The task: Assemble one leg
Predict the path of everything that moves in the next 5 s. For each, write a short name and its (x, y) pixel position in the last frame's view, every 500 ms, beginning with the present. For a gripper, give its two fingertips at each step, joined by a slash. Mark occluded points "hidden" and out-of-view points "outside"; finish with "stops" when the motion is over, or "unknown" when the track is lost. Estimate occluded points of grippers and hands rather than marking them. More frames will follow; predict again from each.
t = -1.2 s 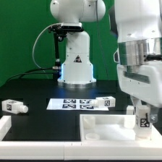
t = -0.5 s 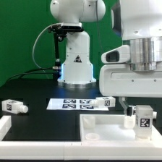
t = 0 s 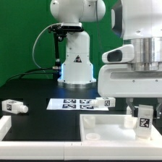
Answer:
gripper: (137, 117)/(156, 117) (138, 117)/(150, 119) (144, 117)/(149, 120) (136, 116)/outside (132, 118)/(161, 118) (137, 118)/(157, 118) (141, 118)/(152, 120) (144, 118)/(151, 121) (134, 117)/outside (129, 119)/(160, 118) (137, 118)/(151, 119)

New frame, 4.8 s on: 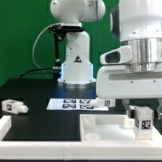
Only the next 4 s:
gripper: (132, 118)/(157, 118) (137, 118)/(149, 119) (140, 117)/(144, 120) (140, 116)/(145, 121) (135, 114)/(158, 119) (130, 119)/(161, 119) (138, 119)/(151, 120) (137, 117)/(146, 120) (141, 117)/(143, 120)

